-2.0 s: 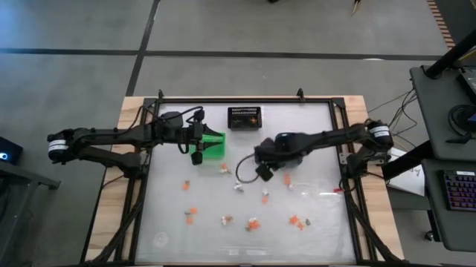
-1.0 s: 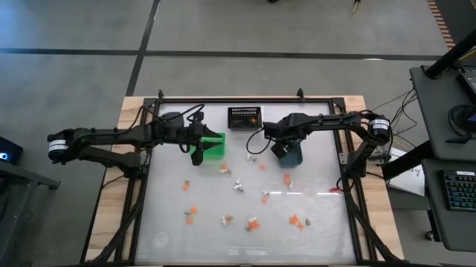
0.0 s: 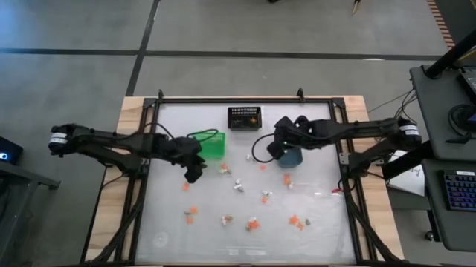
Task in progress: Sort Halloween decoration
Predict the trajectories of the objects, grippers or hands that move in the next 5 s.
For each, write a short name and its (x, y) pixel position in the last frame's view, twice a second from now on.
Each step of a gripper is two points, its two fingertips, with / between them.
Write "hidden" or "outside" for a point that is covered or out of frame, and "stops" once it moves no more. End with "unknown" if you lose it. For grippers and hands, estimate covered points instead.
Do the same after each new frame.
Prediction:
robot's left gripper: (204, 163)/(206, 167) (193, 177)/(195, 180) (183, 182)/(186, 184) (183, 184)/(187, 188) (189, 197)/(192, 204) (195, 202)/(196, 211) (194, 205)/(196, 213) stops
robot's right gripper: (276, 137)/(279, 134) (262, 147)/(264, 143) (261, 147)/(263, 144) (261, 148)/(263, 145) (260, 149)/(262, 146) (260, 152)/(261, 149) stops

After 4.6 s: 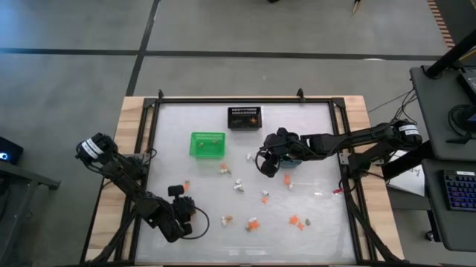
orange spider decoration: hidden hidden hidden (199, 197) (211, 169) (223, 142) (233, 123) (238, 118) (241, 120) stops
robot's left gripper: (194, 206)/(195, 211) (194, 206)/(195, 210) (196, 205)/(196, 209) (199, 198)/(200, 202) (213, 168)/(214, 172) (227, 139)/(228, 143) (234, 116)/(234, 120) (237, 111)/(238, 114) (237, 109)/(239, 115) (237, 116)/(239, 123) (229, 131)/(230, 137)

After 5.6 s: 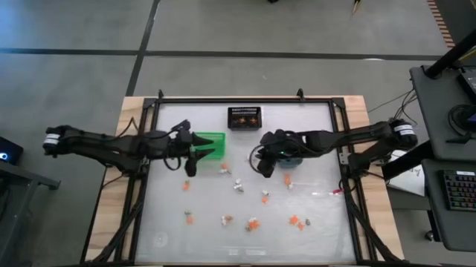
robot's left gripper: (213, 142)/(215, 149) (207, 148)/(208, 155) (204, 149)/(205, 156) (204, 150)/(205, 156) (205, 150)/(206, 156) (205, 150)/(206, 156) (205, 150)/(206, 156) (205, 150)/(206, 156) (210, 153)/(212, 159) (211, 153)/(212, 159) (215, 156)/(217, 162)
robot's right gripper: (256, 156)/(258, 153) (250, 155)/(252, 152) (249, 150)/(250, 146) (247, 150)/(248, 146) (246, 154)/(246, 149) (246, 157)/(247, 148) (247, 160)/(249, 150) (247, 158)/(249, 149) (247, 160)/(249, 151) (245, 158)/(247, 149) (247, 161)/(253, 154)

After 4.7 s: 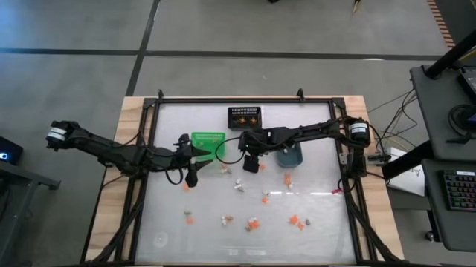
robot's right gripper: (245, 157)/(248, 148) (248, 163)/(255, 157) (248, 166)/(255, 161) (248, 167)/(255, 162) (248, 167)/(254, 162) (250, 165)/(251, 164) (245, 165)/(246, 164) (268, 153)/(268, 152) (291, 146)/(292, 146) (290, 145)/(291, 144) (285, 144)/(289, 141)

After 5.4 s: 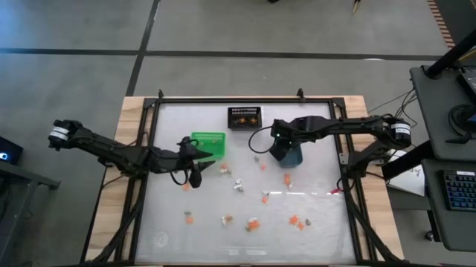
robot's left gripper: (213, 156)/(215, 161) (208, 167)/(210, 172) (200, 180)/(203, 182) (192, 183)/(195, 185) (183, 179)/(187, 181) (184, 180)/(188, 182) (187, 180)/(189, 181) (189, 179)/(191, 180) (205, 159)/(206, 161) (208, 144)/(207, 145) (212, 144)/(211, 146)
robot's right gripper: (280, 145)/(283, 142) (274, 144)/(277, 141) (264, 146)/(265, 142) (264, 147)/(265, 143) (263, 146)/(265, 143) (263, 146)/(265, 143) (263, 146)/(265, 143) (263, 146)/(265, 143) (264, 149)/(265, 145) (265, 156)/(266, 153) (265, 159)/(266, 155)

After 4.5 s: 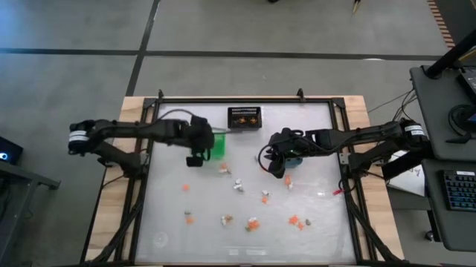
robot's left gripper: (208, 144)/(207, 145) (212, 144)/(211, 146) (211, 145)/(211, 148) (212, 138)/(212, 142) (220, 131)/(221, 135) (227, 138)/(227, 143) (228, 142)/(228, 148) (233, 144)/(233, 150) (243, 148)/(244, 153) stops
robot's right gripper: (265, 156)/(266, 153) (265, 159)/(266, 155) (265, 166)/(267, 163) (266, 172)/(267, 170) (268, 185)/(270, 183) (281, 197)/(283, 195) (302, 201)/(304, 199) (299, 211)/(299, 207) (299, 217)/(299, 215) (296, 220)/(296, 219) (297, 220)/(297, 219)

